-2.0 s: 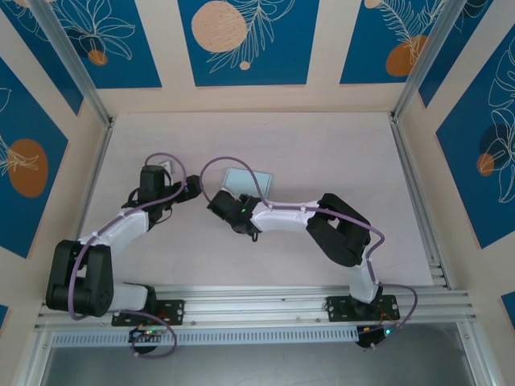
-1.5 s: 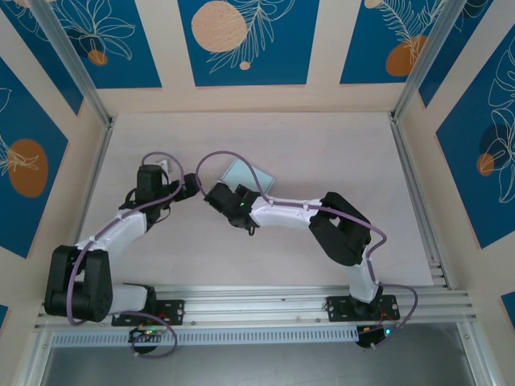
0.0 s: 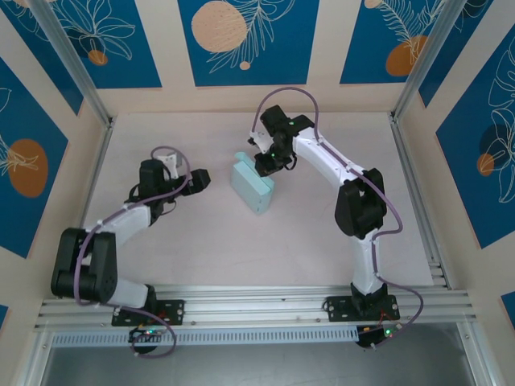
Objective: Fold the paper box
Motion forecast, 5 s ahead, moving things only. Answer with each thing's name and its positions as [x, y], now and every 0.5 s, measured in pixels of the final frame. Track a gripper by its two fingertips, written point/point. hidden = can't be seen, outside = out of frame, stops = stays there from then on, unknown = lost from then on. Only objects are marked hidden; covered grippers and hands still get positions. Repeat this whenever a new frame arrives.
light blue paper box: [253, 184] [248, 187] [248, 187] [248, 187] [250, 187] [256, 183] [258, 179] [259, 175] stops
robot's left gripper: [188, 180]/[208, 174] [203, 155]/[220, 163] [218, 140]/[224, 154] [230, 157]/[232, 164] [234, 163]/[234, 164] stops
robot's right gripper: [260, 174]/[262, 173] [249, 175]/[254, 172] [252, 172]/[263, 166] [272, 187]/[285, 186] [269, 193]/[280, 193] [268, 187]/[279, 187] [284, 166]/[295, 165] [281, 170]/[292, 169] [284, 153]/[293, 150] [278, 153]/[288, 150] [277, 150]/[286, 146]

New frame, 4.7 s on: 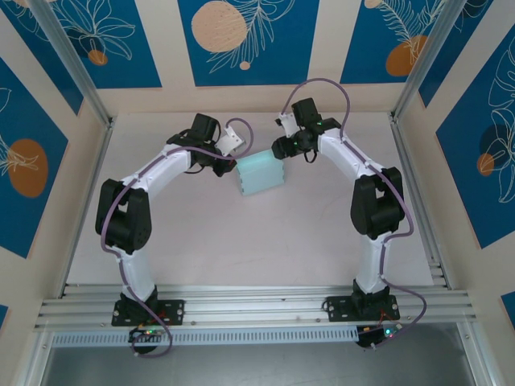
light blue paper box: [261, 173] [260, 171] [258, 168] [257, 164] [254, 164] stops
robot's left gripper: [235, 165]/[235, 165] [236, 164]/[236, 164] [234, 160]/[234, 160] [229, 157]/[232, 159] [225, 151]/[231, 154] [224, 150]/[229, 154] [229, 147]/[229, 147] [230, 152]/[230, 152] stops
robot's right gripper: [277, 151]/[288, 147] [278, 151]/[284, 148] [280, 152]/[282, 151] [281, 153]/[281, 153] [279, 154]/[280, 154] [279, 155]/[279, 155] [278, 154]/[278, 154] [276, 156]/[278, 156] [276, 155]/[277, 155] stops

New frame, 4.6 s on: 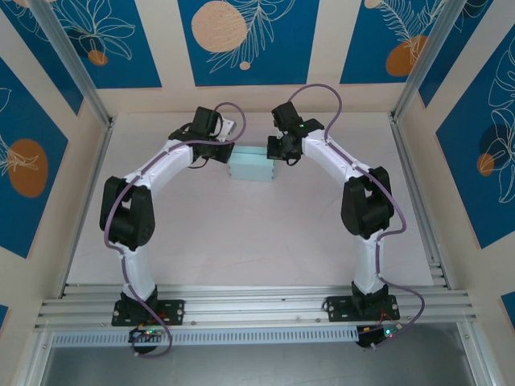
robot's left gripper: [230, 152]/[230, 152] [229, 154]/[229, 154] [229, 155]/[229, 155] [229, 155]/[229, 155] [229, 156]/[229, 156] [229, 157]/[229, 157] [228, 159]/[228, 159] [227, 164]/[227, 164] stops
robot's right gripper: [274, 154]/[275, 154] [273, 155]/[274, 155] [273, 155]/[273, 155] [272, 153]/[272, 153] [271, 153]/[272, 153] [271, 152]/[271, 152] [271, 152]/[271, 152] [270, 156]/[270, 156] [262, 163]/[273, 162] [258, 156]/[278, 155] [269, 152]/[283, 154]

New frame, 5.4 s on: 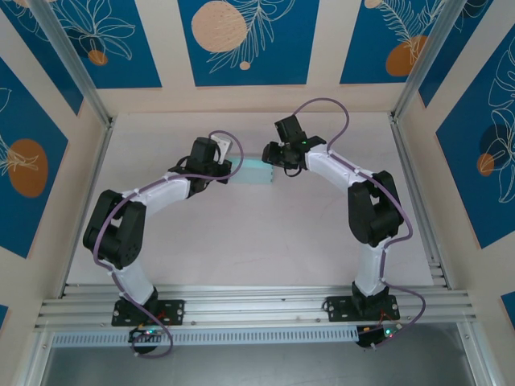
robot's left gripper: [227, 165]/[229, 166] [218, 172]/[241, 180] [214, 159]/[240, 164] [224, 164]/[238, 163] [229, 165]/[236, 164] [230, 164]/[236, 164] [230, 164]/[236, 163] [229, 166]/[234, 165] stops
robot's right gripper: [267, 157]/[277, 160] [269, 157]/[278, 160] [268, 157]/[277, 159] [268, 157]/[277, 159] [268, 159]/[278, 161] [272, 165]/[283, 168] [272, 166]/[280, 169] [271, 167]/[277, 169] [268, 165]/[277, 169] [272, 168]/[285, 174] [271, 177]/[278, 181]

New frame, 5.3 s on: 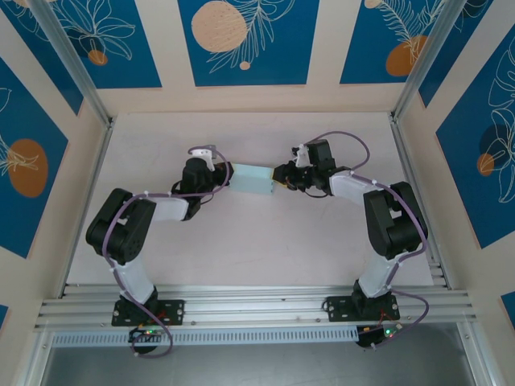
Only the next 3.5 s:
robot's left gripper: [228, 166]/[230, 166] [225, 176]/[227, 176] [218, 210]/[221, 209] [185, 193]/[210, 192] [147, 183]/[178, 183] [150, 187]/[179, 189] [161, 188]/[188, 193] [159, 182]/[185, 185]
robot's right gripper: [272, 178]/[276, 180] [271, 183]/[275, 184] [278, 213]/[283, 214] [294, 192]/[317, 197] [324, 178]/[353, 180] [328, 178]/[357, 179] [322, 179]/[349, 177] [324, 181]/[349, 178]

